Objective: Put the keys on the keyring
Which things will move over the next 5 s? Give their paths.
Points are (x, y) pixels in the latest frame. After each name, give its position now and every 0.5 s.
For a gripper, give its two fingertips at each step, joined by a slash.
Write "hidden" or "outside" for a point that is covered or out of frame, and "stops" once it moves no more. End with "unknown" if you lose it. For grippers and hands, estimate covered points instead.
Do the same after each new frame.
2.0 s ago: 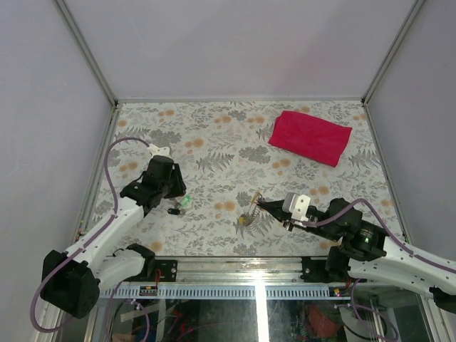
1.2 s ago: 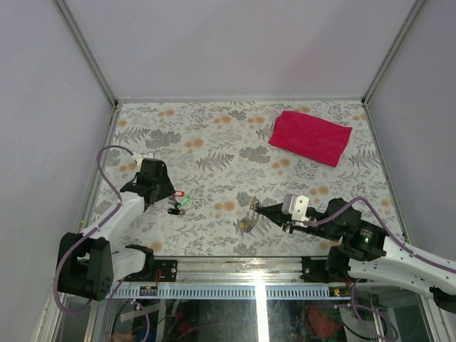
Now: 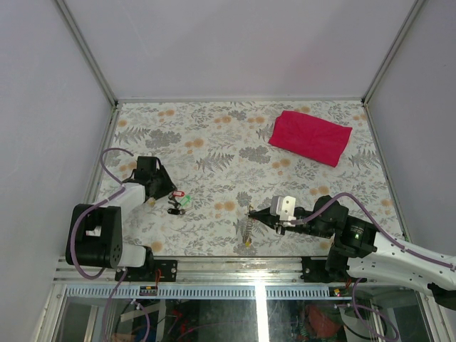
key with red tag: (176, 195) (178, 195) (180, 195) (184, 190) (205, 182) (225, 207) (228, 216) (229, 219) (228, 219) (228, 219) (228, 212)
key with green tag: (182, 202) (183, 202) (185, 201) (189, 197) (193, 197) (193, 197) hidden hidden hidden hidden hidden
large metal keyring with clips: (249, 226) (247, 222) (242, 223) (249, 223) (253, 216) stops
robot's left gripper: (169, 191)/(175, 187) (172, 191)/(175, 190) (175, 190)/(175, 190) (180, 183)/(180, 183) (198, 170)/(198, 170) (225, 204)/(225, 204) (226, 210)/(228, 211) (223, 209)/(227, 210) (222, 211)/(226, 213) (225, 211)/(227, 211) (225, 209)/(225, 209)
robot's right gripper: (248, 214)/(248, 214) (247, 215)/(247, 215) (247, 215)/(247, 215) (249, 213)/(249, 213) (252, 208)/(252, 208) (258, 205)/(258, 205) stops

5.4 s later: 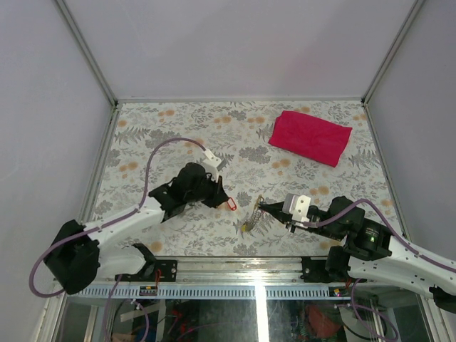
key with red tag: (229, 204) (227, 209) stops
robot's left gripper: (228, 198)/(228, 198) (227, 204)/(227, 204) (227, 212)/(227, 212) (223, 214)/(225, 215) (217, 213)/(222, 213) (218, 219)/(227, 216) (225, 217)/(233, 211) (224, 216)/(230, 210) (220, 208)/(225, 203) (218, 216)/(226, 210) (228, 215)/(235, 208)

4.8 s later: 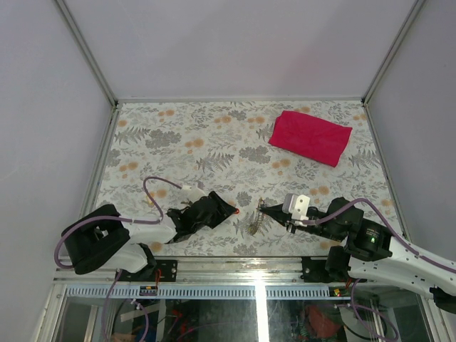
key with red tag: (229, 211) (230, 209) (229, 209) (229, 209) (230, 209) (230, 209) (229, 210) (228, 210) (227, 208) (232, 213) (236, 220)
robot's left gripper: (227, 215)/(235, 209) (226, 212)/(233, 205) (222, 204)/(230, 198) (221, 201)/(230, 196) (222, 203)/(234, 202) (222, 203)/(228, 203) (224, 203)/(226, 203) (224, 202)/(224, 202) (226, 198)/(226, 198) (234, 205)/(234, 205) (240, 215)/(240, 215)

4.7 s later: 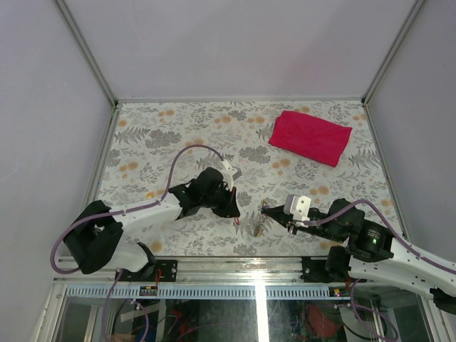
robot's left gripper: (239, 213)/(239, 213) (236, 215)/(236, 215) (233, 210)/(235, 210) (228, 210)/(236, 213) (227, 209)/(236, 214) (224, 215)/(230, 218) (222, 215)/(231, 218) (222, 215)/(234, 219) (223, 215)/(234, 219) (229, 218)/(237, 222) (227, 219)/(235, 223)

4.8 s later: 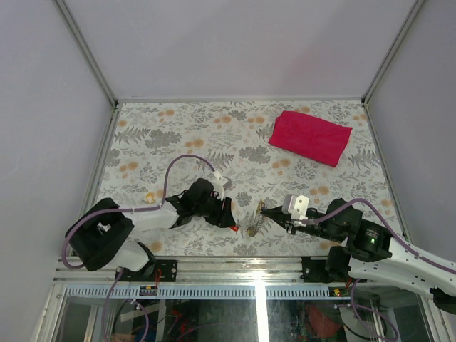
robot's left gripper: (229, 220)/(236, 223) (226, 214)/(235, 219) (226, 212)/(234, 218) (225, 219)/(231, 225) (227, 222)/(228, 223) (231, 218)/(231, 218) (233, 228)/(233, 228) (231, 225)/(235, 228) (230, 225)/(235, 229) (231, 227)/(234, 229) (233, 229)/(233, 229)

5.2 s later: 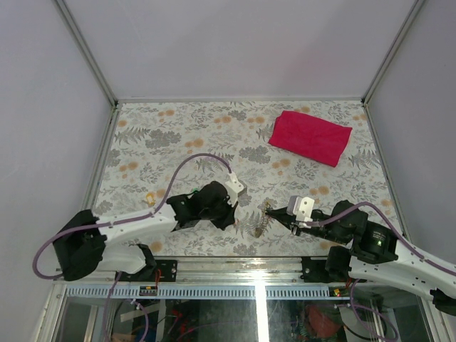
key with red tag: (235, 223) (234, 209) (229, 207) (228, 203) (232, 197) (236, 194) (239, 191) (239, 192) (235, 194) (232, 195) (232, 196)
large metal keyring with clips: (264, 219) (256, 225) (240, 227) (235, 213) (244, 208) (258, 207) (258, 207) (257, 207) (253, 207) (246, 205) (243, 205)
robot's left gripper: (235, 222)/(235, 222) (235, 207)/(235, 207) (229, 205)/(229, 205) (227, 203)/(227, 203) (231, 196)/(231, 196) (235, 190)/(235, 190) (240, 189)/(240, 189) (240, 189)/(240, 189) (234, 191)/(234, 191) (232, 194)/(232, 194) (231, 194)/(231, 194)
robot's right gripper: (265, 212)/(265, 212) (258, 217)/(258, 217) (241, 219)/(241, 219) (235, 203)/(235, 203) (246, 198)/(246, 198) (260, 200)/(260, 200) (261, 196)/(261, 196) (260, 194)/(260, 194) (254, 196)/(254, 196) (246, 193)/(246, 193) (246, 189)/(246, 189)

